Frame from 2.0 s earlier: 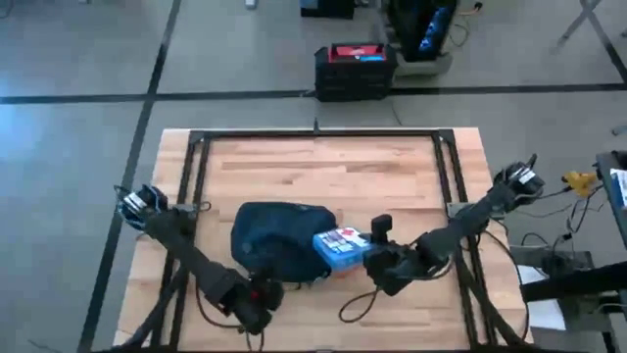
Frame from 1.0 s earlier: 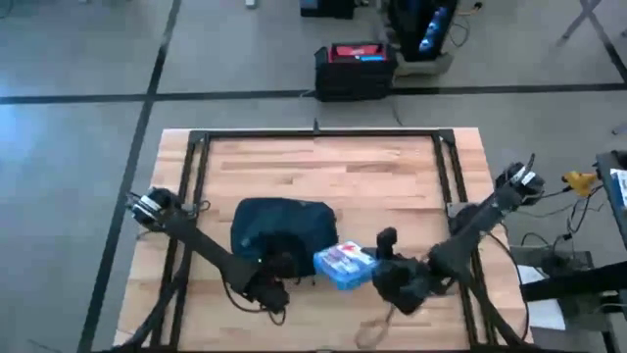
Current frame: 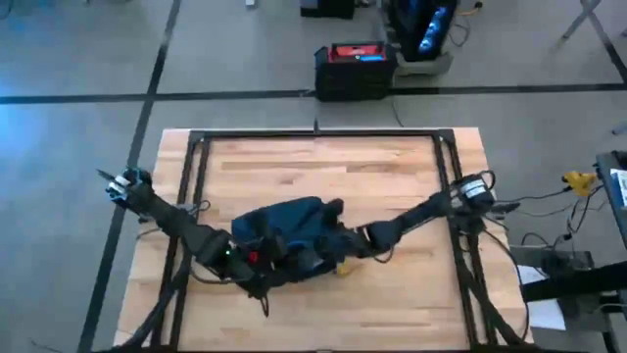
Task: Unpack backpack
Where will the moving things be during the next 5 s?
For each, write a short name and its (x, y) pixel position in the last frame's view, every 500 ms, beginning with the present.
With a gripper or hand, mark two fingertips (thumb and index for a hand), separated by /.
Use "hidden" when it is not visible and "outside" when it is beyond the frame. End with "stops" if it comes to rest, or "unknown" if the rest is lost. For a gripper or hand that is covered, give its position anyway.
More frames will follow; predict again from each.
dark blue backpack: (285, 240) (287, 241) (288, 244) (285, 250) (282, 257) (283, 258) (286, 257) (289, 255) stops
hand on the left: outside outside (551, 26)/(554, 40) (444, 25)/(448, 35) (337, 24)/(342, 31) outside outside outside outside outside outside
hand on the right: outside outside (605, 132)/(609, 139) (492, 120)/(497, 128) (379, 108)/(386, 116) (270, 89)/(281, 96) outside outside outside outside outside
robot's left gripper: (290, 237)/(290, 237) (291, 238)/(291, 238) (284, 255)/(284, 255) (282, 265)/(282, 265) (285, 278)/(285, 279) (294, 259)/(293, 268) (317, 231)/(315, 243) (332, 210)/(330, 221) (333, 218)/(332, 221) (324, 202)/(324, 202) (328, 220)/(328, 220)
robot's right gripper: (311, 222)/(312, 214) (312, 249)/(312, 225) (344, 251)/(343, 228) (331, 239)/(331, 217) (331, 231)/(331, 230) (339, 228)/(339, 228) (347, 223)/(347, 223) (348, 230)/(348, 230) (349, 231)/(349, 231) (356, 249)/(356, 249) (346, 237)/(346, 231)

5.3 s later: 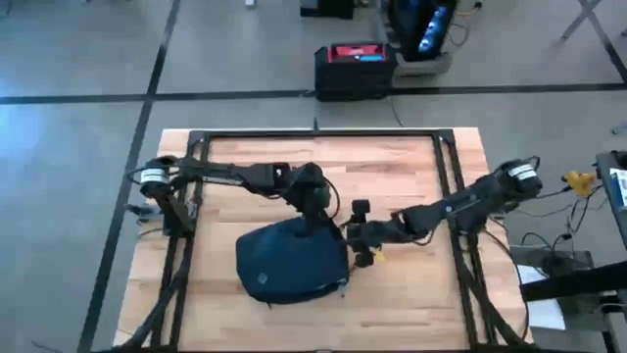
dark blue backpack: (292, 259) (292, 258) (292, 257) (292, 257) (292, 257) (289, 253) (285, 248) (282, 245) (296, 243) (314, 234) (312, 235)
robot's left gripper: (327, 219)/(327, 219) (325, 218)/(325, 218) (324, 215)/(324, 215) (324, 216)/(324, 216) (322, 217)/(322, 217) (316, 205)/(316, 205) (310, 191)/(310, 191) (310, 198)/(310, 198) (286, 210)/(286, 210) (289, 183)/(291, 188) (334, 173)/(335, 185)
robot's right gripper: (340, 238)/(340, 226) (335, 225)/(335, 224) (340, 228)/(340, 227) (334, 230)/(334, 226) (337, 223)/(337, 222) (350, 247)/(350, 247) (344, 251)/(344, 251) (330, 243)/(330, 243) (346, 205)/(346, 205) stops

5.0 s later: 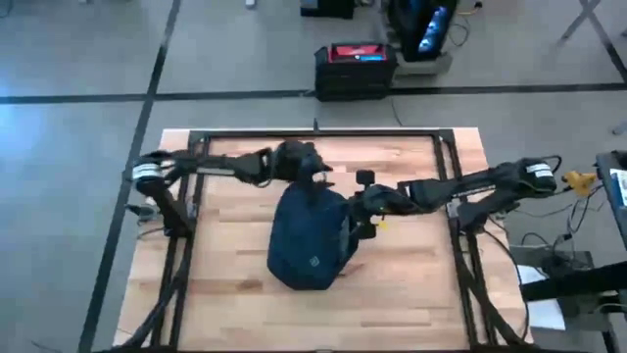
robot's left gripper: (332, 172)/(334, 184) (351, 190)/(350, 199) (352, 199)/(351, 208) (350, 204)/(350, 205) (348, 190)/(348, 190) (348, 200)/(348, 200) (347, 200)/(347, 200) (344, 193)/(344, 193) (343, 190)/(343, 190) (345, 188)/(345, 188) (345, 196)/(345, 196)
robot's right gripper: (343, 204)/(343, 204) (365, 206)/(365, 206) (363, 206)/(363, 206) (363, 207)/(363, 207) (363, 220)/(363, 220) (360, 204)/(360, 197) (353, 206)/(352, 200) (355, 208)/(355, 207) (359, 218)/(359, 218) (369, 212)/(369, 212) (358, 213)/(358, 205)

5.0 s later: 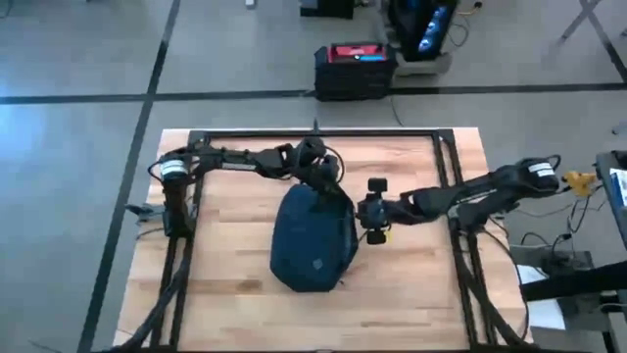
dark blue backpack: (313, 237) (313, 237) (313, 238) (313, 239) (315, 237) (319, 230) (318, 222) (310, 222) (282, 245) (258, 243) (229, 233)
robot's left gripper: (345, 196)/(345, 196) (345, 196)/(345, 196) (343, 195)/(343, 198) (348, 187)/(346, 198) (351, 196)/(350, 197) (352, 181)/(352, 181) (349, 171)/(349, 171) (326, 174)/(326, 174) (291, 165)/(292, 169) (272, 183)/(275, 194) (273, 213)/(274, 221)
robot's right gripper: (358, 213)/(358, 205) (355, 216)/(356, 206) (354, 210)/(354, 210) (354, 210)/(354, 210) (357, 213)/(357, 213) (358, 247)/(358, 247) (356, 254)/(356, 252) (355, 250)/(352, 235) (322, 267)/(319, 251) (308, 281)/(303, 266) (268, 247)/(267, 233)

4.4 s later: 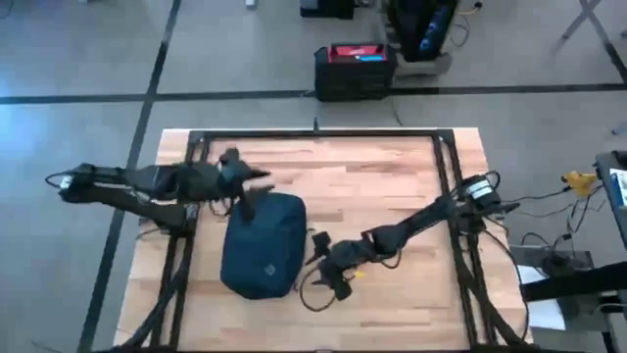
dark blue backpack: (264, 245) (235, 235) (228, 231) stops
robot's left gripper: (271, 173)/(275, 184) (273, 214)/(274, 222) (264, 207)/(264, 213) (265, 190)/(266, 195) (247, 190)/(248, 195) (242, 189)/(243, 194) (249, 196)/(251, 200) (252, 199)/(253, 204) stops
robot's right gripper: (312, 282)/(306, 266) (276, 250)/(275, 237) (289, 240)/(287, 228) (336, 229)/(335, 220) (385, 211)/(385, 210) (396, 209)/(396, 208) (391, 213)/(391, 213) stops

